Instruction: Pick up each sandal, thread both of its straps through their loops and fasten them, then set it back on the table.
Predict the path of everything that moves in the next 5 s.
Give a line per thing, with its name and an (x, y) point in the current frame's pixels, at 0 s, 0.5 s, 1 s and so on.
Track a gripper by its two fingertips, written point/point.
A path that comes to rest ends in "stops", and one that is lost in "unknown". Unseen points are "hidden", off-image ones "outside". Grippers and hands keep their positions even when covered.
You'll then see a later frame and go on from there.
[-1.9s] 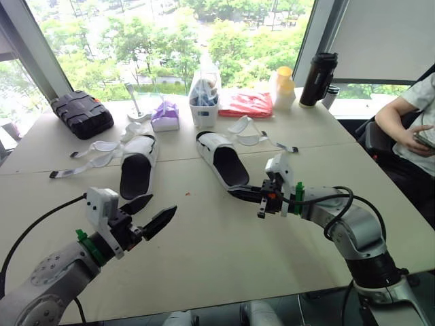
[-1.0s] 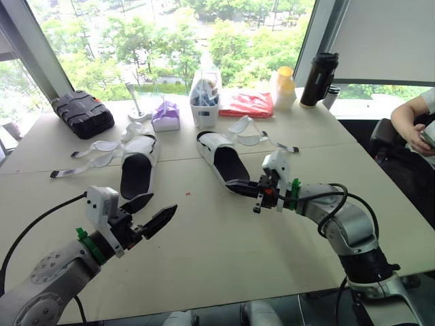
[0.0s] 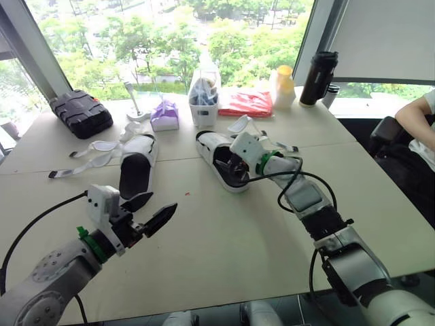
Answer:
white sandal with black insole: (223, 160) (219, 160) (213, 161) (207, 166) (212, 192) (221, 222) (223, 228) (225, 228) (227, 228) stops
left gripper: (153, 192)/(177, 203) (154, 191)/(179, 202) (154, 190)/(179, 200) (151, 187)/(176, 197) (153, 194)/(177, 206) (156, 203)/(177, 219) (162, 219)/(172, 236) (176, 232)/(176, 237) (188, 232)/(188, 238) (193, 232)/(193, 238) (194, 232)/(194, 238)
right gripper: (215, 160)/(226, 152) (205, 152)/(216, 142) (199, 149)/(207, 139) (198, 154)/(203, 149) (212, 184)/(210, 174) (230, 220)/(220, 204) (247, 212)/(237, 184) (240, 200)/(237, 166) (243, 198)/(247, 170) (228, 188)/(232, 185) (208, 170)/(216, 171)

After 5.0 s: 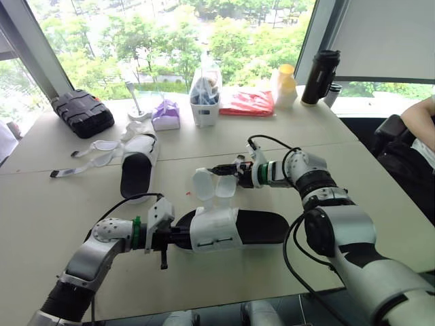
white sandal with black insole: (230, 228) (228, 226) (225, 224) (222, 223) (221, 224) (223, 224) (227, 224) (230, 224) stops
left gripper: (194, 232)/(194, 238) (194, 234)/(194, 240) (193, 235)/(193, 242) (192, 237)/(192, 243) (192, 238)/(192, 245) (193, 241)/(193, 248) (198, 242)/(198, 248) (200, 241)/(200, 248) stops
right gripper: (208, 170)/(216, 171) (211, 189)/(217, 188) (214, 208)/(219, 205) (215, 226)/(218, 222) (210, 234)/(209, 231) (218, 231)/(214, 225) (265, 263)/(251, 245) (262, 264)/(254, 246) (254, 257)/(250, 241) (239, 238)/(238, 228) (224, 219)/(225, 214)

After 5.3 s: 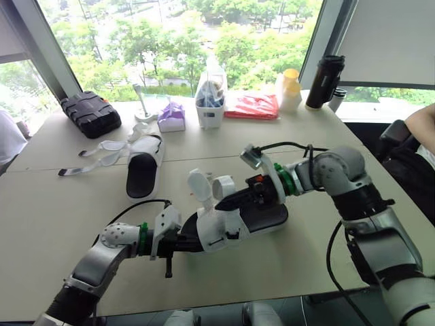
right gripper: (215, 208)/(217, 206) (215, 209)/(218, 207) (215, 210)/(218, 208) (215, 211)/(218, 209) (216, 217)/(219, 215) (217, 224)/(219, 221) (238, 235)/(238, 223) (264, 244)/(261, 221) (255, 257)/(254, 241) (246, 270)/(246, 261) (243, 292)/(245, 288)

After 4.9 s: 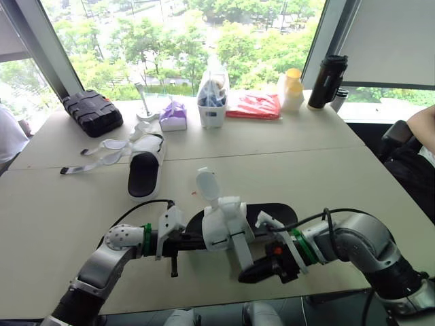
right gripper: (239, 280)/(241, 276) (254, 314)/(256, 310) (250, 277)/(251, 273) (231, 232)/(233, 229) (217, 209)/(221, 201) (217, 194)/(222, 190) (220, 192)/(222, 190) (221, 187)/(223, 184) (220, 174)/(222, 172) (219, 170)/(222, 168) (223, 186)/(225, 185)

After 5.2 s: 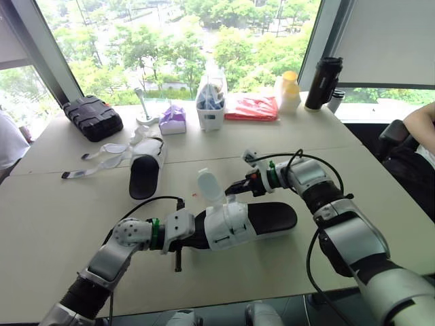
white sandal with black insole: (242, 225) (244, 228) (245, 228) (245, 228) (245, 228) (245, 228) (245, 228) (246, 229) (247, 229) (249, 231) (253, 232)
left gripper: (211, 237)/(211, 244) (212, 238)/(212, 244) (212, 238)/(212, 244) (212, 238)/(212, 244) (212, 238)/(212, 244) (212, 238)/(212, 244) (212, 238)/(212, 244) (213, 239)/(213, 245) (214, 239)/(214, 246) (216, 241)/(216, 248) (219, 242)/(219, 249)
right gripper: (225, 193)/(227, 192) (232, 192)/(235, 186) (222, 182)/(229, 173) (202, 189)/(210, 183) (184, 192)/(189, 190) (178, 177)/(182, 176) (180, 166)/(184, 164) (199, 207)/(202, 204) (209, 249)/(209, 246) (240, 271)/(232, 255) (296, 294)/(273, 255)

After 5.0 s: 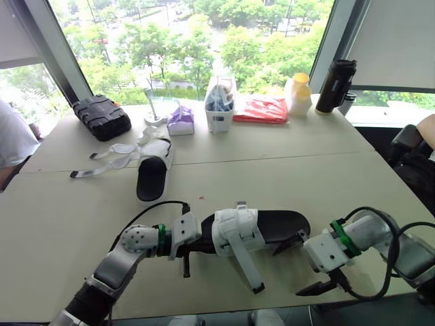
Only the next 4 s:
right gripper: (296, 294)/(273, 255) (267, 281)/(262, 254) (241, 280)/(244, 268) (231, 262)/(234, 260) (222, 241)/(225, 239) (213, 219)/(215, 217) stops

